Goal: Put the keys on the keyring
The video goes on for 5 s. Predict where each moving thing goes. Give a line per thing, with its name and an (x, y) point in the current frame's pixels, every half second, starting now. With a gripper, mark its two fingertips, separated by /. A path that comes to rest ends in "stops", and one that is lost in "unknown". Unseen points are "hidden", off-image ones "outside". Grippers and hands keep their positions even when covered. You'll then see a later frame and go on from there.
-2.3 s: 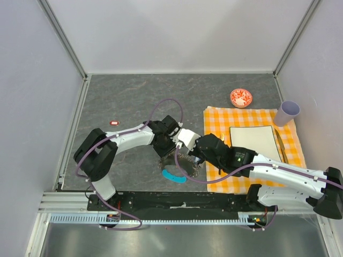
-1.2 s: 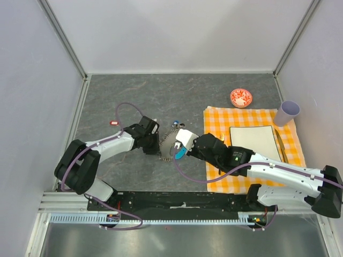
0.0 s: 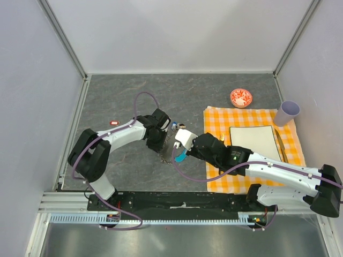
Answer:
large metal keyring with blue handle: (173, 147) (173, 147) (173, 147) (173, 145) (172, 144) (169, 143) (166, 151) (174, 167) (176, 167) (178, 165) (179, 162)
robot's left gripper: (159, 152)/(161, 152) (159, 154)/(160, 154) (158, 157)/(159, 157) (159, 155)/(159, 155) (164, 142)/(164, 142) (170, 125)/(170, 125) (170, 138)/(170, 138) (174, 156)/(174, 156) (178, 156)/(178, 156) (176, 154)/(176, 154) (175, 149)/(175, 149)
robot's right gripper: (192, 142)/(192, 142) (192, 142)/(192, 142) (192, 142)/(192, 142) (192, 142)/(192, 142) (190, 143)/(190, 143) (185, 131)/(185, 131) (183, 137)/(183, 137) (192, 153)/(192, 153) (192, 150)/(192, 150) (189, 143)/(189, 143) (184, 147)/(184, 147)

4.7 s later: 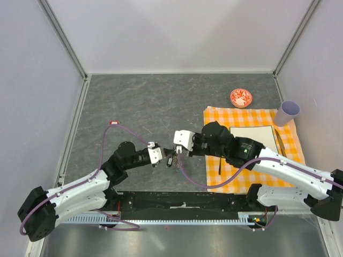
robot's right gripper: (185, 142)/(185, 142) (184, 149)/(184, 149) (183, 151)/(183, 151) stops

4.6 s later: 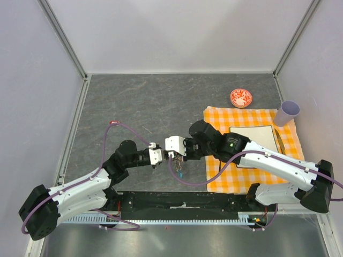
robot's left gripper: (177, 155)/(177, 155) (177, 155)/(177, 155) (178, 156)/(178, 156) (179, 156)/(179, 156) (178, 152)/(178, 152) (177, 150)/(177, 150) (176, 144)/(176, 144) (176, 144)/(178, 149) (178, 149)/(180, 156) (183, 150)/(182, 156) (186, 151)/(185, 155)

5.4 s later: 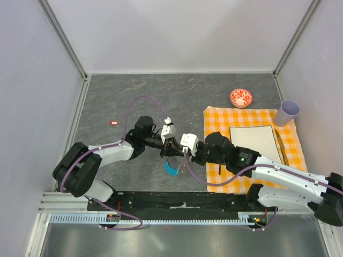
large metal keyring with blue handle: (174, 163) (177, 160) (180, 155) (180, 152) (182, 152) (181, 153) (179, 153) stops
robot's left gripper: (185, 155)/(185, 155) (180, 147)/(180, 147) (177, 144)/(177, 144) stops
robot's right gripper: (185, 154)/(185, 154) (187, 152)/(187, 152) (189, 150)/(190, 146) (186, 140)/(190, 136) (191, 134)/(194, 130) (184, 140)/(185, 136) (183, 142)/(184, 140) (183, 143)/(183, 143) (181, 144)/(181, 144) (185, 144)/(187, 140) (180, 145)/(181, 141)

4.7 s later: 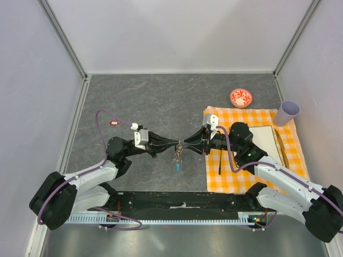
large metal keyring with blue handle: (178, 154) (178, 155) (183, 158) (190, 160) (195, 161) (196, 161) (190, 161) (179, 163) (164, 162) stops
robot's left gripper: (178, 142)/(178, 142) (178, 142)/(178, 142) (176, 139)/(177, 143) (171, 132)/(173, 138) (187, 148)/(191, 155) (182, 165)/(186, 170) (169, 161)/(175, 164) (159, 160)/(166, 162) (154, 153)/(161, 155) (158, 154)/(165, 156) (174, 158)/(179, 162)
robot's right gripper: (183, 146)/(184, 141) (180, 144)/(181, 142) (182, 138)/(182, 138) (185, 136)/(185, 136) (207, 134)/(216, 130) (208, 136)/(221, 132) (201, 144)/(212, 141) (196, 155)/(204, 153) (178, 152)/(183, 149) (184, 157)/(191, 153) (190, 156)/(198, 152)

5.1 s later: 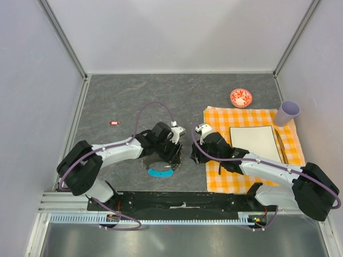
robot's left gripper: (175, 159)/(180, 162) (176, 163)/(180, 166) (178, 168)/(179, 169) (176, 168)/(179, 170) (176, 166)/(178, 168) (176, 167)/(179, 170) (173, 169)/(175, 170) (165, 167)/(168, 169) (158, 161)/(162, 163) (163, 158)/(166, 159) (168, 160)/(171, 161)
robot's right gripper: (191, 156)/(198, 152) (194, 157)/(201, 153) (195, 157)/(202, 153) (194, 157)/(202, 153) (195, 157)/(202, 152) (195, 157)/(202, 153) (195, 157)/(202, 152) (183, 158)/(190, 153) (172, 160)/(176, 155) (174, 158)/(174, 158) (178, 155)/(178, 154)

